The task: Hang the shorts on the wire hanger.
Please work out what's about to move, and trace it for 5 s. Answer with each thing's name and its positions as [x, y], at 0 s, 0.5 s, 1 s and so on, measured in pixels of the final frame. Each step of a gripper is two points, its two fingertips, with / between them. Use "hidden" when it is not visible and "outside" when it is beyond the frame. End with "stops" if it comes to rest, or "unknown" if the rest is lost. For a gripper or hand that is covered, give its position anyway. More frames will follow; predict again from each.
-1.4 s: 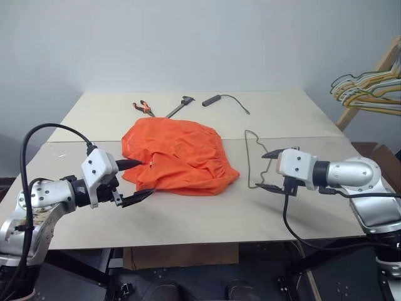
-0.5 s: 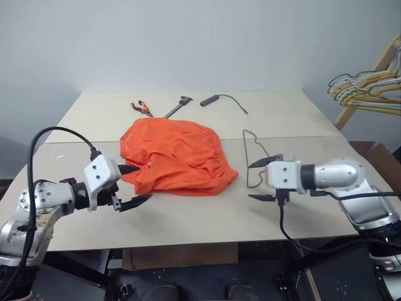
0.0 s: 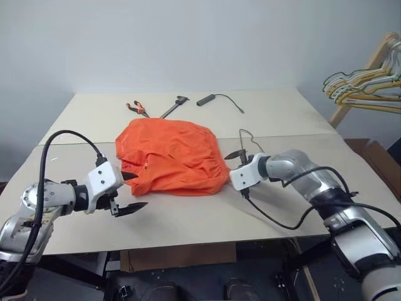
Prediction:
orange shorts: [170, 157] [170, 158] [169, 159] [168, 159] [171, 174] [169, 193] [167, 199] [167, 199] [162, 201] [158, 203] [159, 204]
green wire hanger: [256, 159] [254, 158] [253, 158] [251, 157] [254, 159] [256, 160] [257, 160] [257, 159] [251, 157] [247, 157] [245, 157]
left gripper: [138, 176]/[148, 203] [140, 180]/[147, 200] [142, 185]/[146, 197] [143, 189]/[145, 194] [129, 218]/[130, 221] [125, 259]/[126, 262] [124, 254]/[122, 283] [144, 195]/[151, 228] [162, 181]/[167, 214] [164, 182]/[168, 214] [169, 175]/[174, 207]
right gripper: [224, 159]/[229, 181] [225, 165]/[228, 180] [225, 171]/[228, 179] [226, 176]/[227, 179] [229, 188]/[230, 191] [232, 203]/[233, 206] [238, 200]/[246, 219] [231, 161]/[240, 170] [228, 166]/[240, 171] [232, 169]/[238, 172] [237, 171]/[240, 173]

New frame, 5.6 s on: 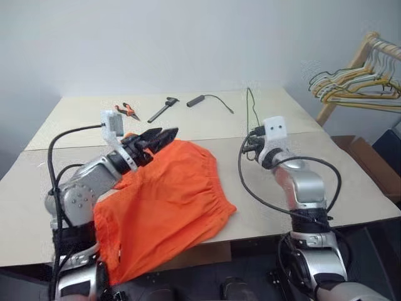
green wire hanger: [258, 127] [246, 132] [231, 142] [219, 139] [212, 139] [207, 125] [181, 83] [167, 74] [163, 73] [163, 75] [176, 86]
left gripper: [162, 129]/[179, 128] [187, 126]/[193, 126] [213, 129]/[217, 130] [212, 126]/[215, 128] [206, 124]/[208, 127] [202, 110]/[204, 111] [167, 76]/[170, 76] [141, 70]/[145, 71] [137, 71]/[140, 72] [142, 76]/[145, 76] [155, 99]/[160, 102]
right gripper: [246, 144]/[249, 145] [238, 149]/[240, 151] [226, 159]/[228, 161] [218, 161]/[220, 164] [214, 164]/[216, 171] [216, 155]/[217, 175] [233, 127]/[225, 139] [204, 170]/[206, 179] [179, 165]/[178, 172] [175, 164]/[175, 167] [184, 163]/[183, 165]

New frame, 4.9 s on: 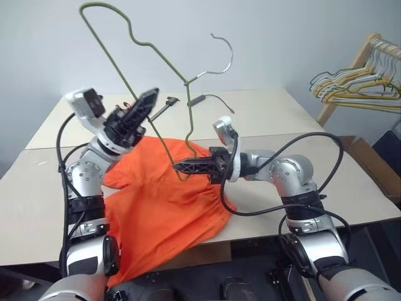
orange shorts: [159, 203] [160, 202] [159, 203] [162, 201] [164, 201] [165, 200] [166, 200] [167, 197] [167, 195] [166, 195] [163, 197]
green wire hanger: [161, 84] [236, 93] [273, 179] [267, 192] [261, 193] [252, 190] [242, 184] [236, 172] [229, 159] [219, 155] [209, 150]
left gripper: [155, 89]/[159, 88] [155, 139]/[165, 156] [159, 180]/[162, 209] [158, 185]/[161, 214] [159, 187]/[162, 216] [163, 187]/[166, 217] [166, 186]/[170, 216] [168, 180]/[173, 209] [170, 174]/[176, 202] [172, 151]/[176, 178] [176, 138]/[176, 164]
right gripper: [173, 165]/[172, 167] [228, 156]/[227, 158] [290, 222]/[290, 224] [287, 229]/[287, 232] [281, 228]/[281, 231] [274, 224]/[274, 227] [266, 218]/[266, 221] [257, 207]/[257, 209] [247, 195]/[247, 197] [241, 186]/[241, 188] [236, 178]/[236, 180]

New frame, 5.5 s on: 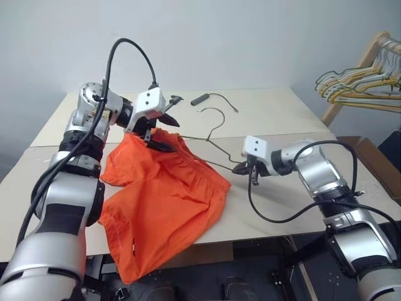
orange shorts: [160, 198] [157, 199] [155, 199] [150, 200] [148, 201] [154, 196] [164, 188] [173, 186] [182, 185] [189, 171] [188, 170]
green wire hanger: [199, 146] [194, 143] [190, 138] [186, 133] [184, 130] [184, 128] [186, 126] [184, 129] [182, 134] [186, 129] [187, 132]
left gripper: [180, 126]/[177, 150] [176, 133]/[176, 146] [171, 136]/[173, 141] [168, 133]/[169, 136] [166, 131]/[168, 134] [165, 130]/[167, 132] [164, 128]/[166, 130] [162, 130]/[163, 133] [159, 134]/[160, 137] [165, 129]/[165, 132] [168, 133]/[168, 136]
right gripper: [232, 170]/[232, 172] [238, 160]/[234, 167] [247, 147]/[239, 161] [241, 174]/[240, 180] [211, 189]/[211, 192] [210, 182]/[211, 185] [227, 172]/[227, 175] [237, 164]/[237, 167] [246, 157]/[246, 159] [242, 130]/[243, 133] [231, 128]/[232, 130]

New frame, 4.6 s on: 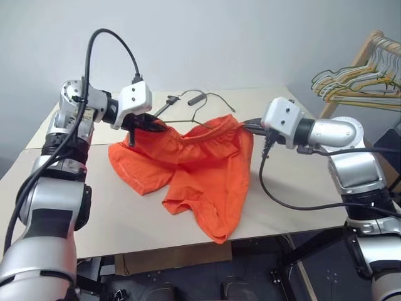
orange shorts: [191, 167] [187, 171] [190, 176] [192, 179] [193, 181] [193, 180] [212, 170] [260, 164] [317, 161] [349, 157] [363, 157]
green wire hanger: [187, 127] [187, 133] [189, 137] [192, 140] [194, 142] [196, 139] [226, 123] [302, 128] [379, 129] hidden hidden
left gripper: [166, 128]/[167, 130] [168, 135]/[169, 137] [170, 140]/[170, 142] [173, 142]/[174, 145] [175, 144]/[176, 146] [173, 130]/[176, 146] [157, 103]/[165, 132] [163, 101]/[174, 128] [164, 92]/[176, 116] [164, 85]/[176, 107] [162, 82]/[174, 105]
right gripper: [241, 124]/[242, 127] [229, 129]/[229, 131] [236, 140]/[233, 155] [232, 145]/[229, 160] [230, 153]/[229, 159] [229, 154]/[229, 157] [252, 145]/[252, 147] [300, 146]/[300, 149] [358, 136]/[358, 138] outside outside

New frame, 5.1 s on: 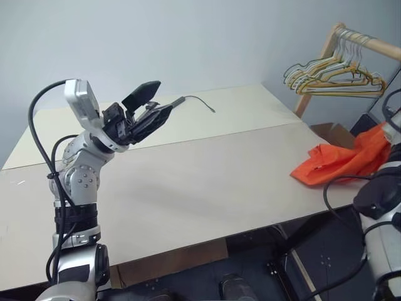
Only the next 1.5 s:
orange shorts: [365, 157] [364, 159] [362, 162] [360, 164]

